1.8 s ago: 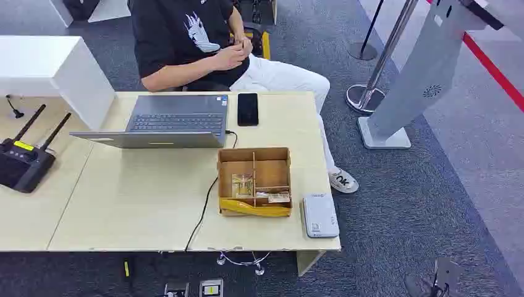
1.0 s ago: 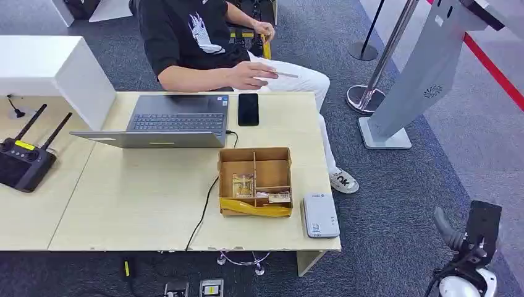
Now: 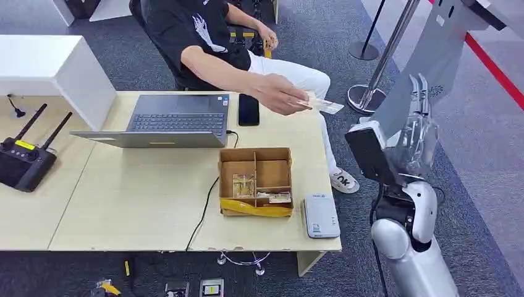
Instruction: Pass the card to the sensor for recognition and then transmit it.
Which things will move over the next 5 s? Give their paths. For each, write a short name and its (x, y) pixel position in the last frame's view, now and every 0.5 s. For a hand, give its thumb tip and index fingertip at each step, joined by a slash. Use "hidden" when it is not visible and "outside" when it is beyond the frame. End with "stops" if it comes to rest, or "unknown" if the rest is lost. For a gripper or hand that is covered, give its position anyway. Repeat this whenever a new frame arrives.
yellowish plastic card: (324, 105) (295, 119) (273, 131) (282, 135) (292, 140) hidden hidden hidden hidden hidden (331, 147)
robot hand: (385, 148)/(412, 76) (321, 139)/(331, 101) (272, 132)/(269, 123) (283, 138)/(278, 130) (295, 143)/(287, 137) (307, 160)/(304, 152) (320, 177)/(320, 166) (331, 188)/(333, 176) (333, 178)/(334, 168) (336, 167)/(334, 159) (334, 158)/(331, 147)
human hand on the left: (302, 96)/(309, 100) (283, 102)/(289, 109) (267, 99)/(272, 108) (265, 63)/(272, 70) (264, 27)/(271, 31) (258, 35)/(266, 39) (253, 42)/(262, 46) (249, 50)/(259, 55) (255, 61)/(264, 66) (260, 71)/(270, 77) (263, 76)/(273, 83)
human hand on the right: (270, 43)/(270, 50) (269, 43)/(270, 50) (268, 42)/(270, 49) (268, 37)/(268, 44) (267, 32)/(266, 39) (257, 36)/(260, 43) (248, 40)/(254, 47) (240, 44)/(250, 51) stops

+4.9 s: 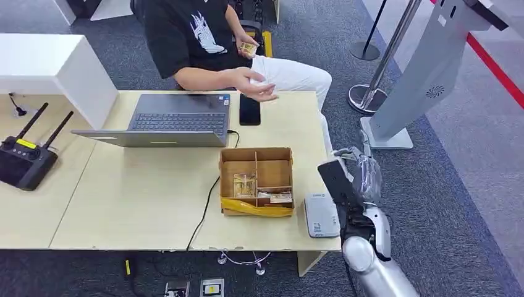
yellowish plastic card: (338, 156) (304, 110) (271, 64) hidden hidden hidden hidden hidden hidden (246, 54) (246, 54)
robot hand: (338, 159)/(335, 153) (317, 154)/(316, 127) (295, 150)/(297, 101) (283, 161)/(285, 106) (278, 184)/(279, 131) (273, 207)/(272, 156) (273, 215)/(270, 165) (276, 212)/(272, 164) (276, 210)/(273, 164) (275, 211)/(274, 165) (279, 207)/(279, 168)
human hand on the left: (264, 79)/(274, 86) (259, 65)/(267, 71) (254, 51)/(260, 55) (252, 45)/(257, 50) (250, 46)/(257, 50) (249, 47)/(257, 51) (249, 47)/(257, 51) (250, 47)/(258, 51) (250, 48)/(258, 51) (253, 98)/(252, 107) (254, 134)/(248, 148)
human hand on the right: (240, 48)/(250, 56) (244, 44)/(252, 54) (247, 40)/(255, 52) (247, 40)/(255, 51) (245, 42)/(254, 52) (242, 44)/(252, 53) (242, 45)/(251, 54) (242, 45)/(251, 54) (242, 45)/(251, 54) (241, 48)/(248, 57) (240, 50)/(245, 59)

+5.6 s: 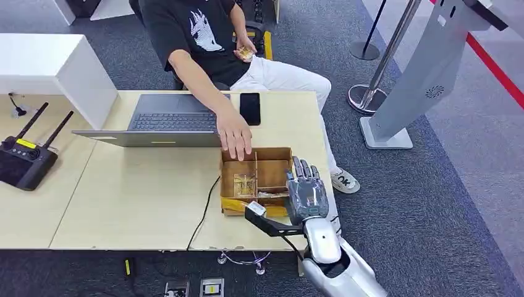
yellowish plastic card: (246, 53) (246, 53) (250, 61) (255, 64) (256, 65) (256, 66) (256, 67) (256, 66) (258, 64) (264, 58) (268, 57)
pale printed card: (278, 194) (278, 194) (278, 195) (282, 192) (282, 192) (282, 191) (279, 194) (277, 194) (277, 192) (278, 187) (278, 165)
robot hand: (287, 200)/(288, 173) (285, 196)/(285, 178) (277, 189)/(278, 160) (280, 199)/(285, 150) (284, 205)/(290, 156) (288, 211)/(295, 162) (280, 209)/(286, 162) (277, 200)/(279, 173) (281, 195)/(274, 188) (282, 190)/(281, 177) (284, 167)/(281, 155)
human hand on the left: (251, 139)/(249, 153) (251, 139)/(249, 153) (265, 178)/(264, 194) (273, 191)/(271, 198) (274, 190)/(273, 198) (275, 190)/(275, 198) (265, 187)/(268, 197) (256, 180)/(261, 194) (260, 151)/(261, 164) (259, 143)/(259, 155) (261, 139)/(262, 157)
human hand on the right: (239, 50)/(244, 59) (239, 50)/(245, 59) (243, 56)/(249, 66) (248, 60)/(255, 70) (249, 61)/(256, 71) (250, 61)/(256, 72) (250, 62)/(256, 73) (250, 61)/(256, 72) (252, 59)/(257, 69) (257, 54)/(264, 64) (262, 53)/(269, 63)

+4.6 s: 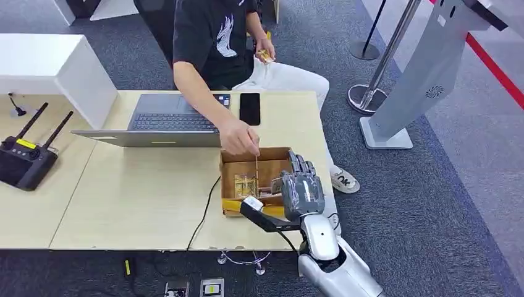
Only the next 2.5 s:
yellowish plastic card: (265, 57) (269, 57) (272, 57) (267, 56) (255, 52) hidden
pale printed card: (278, 185) (278, 160) (273, 137) (271, 121) hidden hidden
robot hand: (282, 189)/(282, 174) (284, 162)/(280, 151) (280, 144)/(275, 127) (277, 158)/(291, 105) (341, 179)/(355, 129) (426, 199)/(449, 209)
human hand on the left: (258, 143)/(259, 155) (261, 139)/(263, 157) (266, 134)/(264, 151) (263, 106)/(264, 116) (259, 38)/(261, 47) (245, 44)/(251, 50)
human hand on the right: (259, 53)/(266, 62) (262, 53)/(270, 63) (265, 53)/(273, 63) (261, 52)/(267, 61) (250, 46)/(251, 55) (243, 40)/(247, 49)

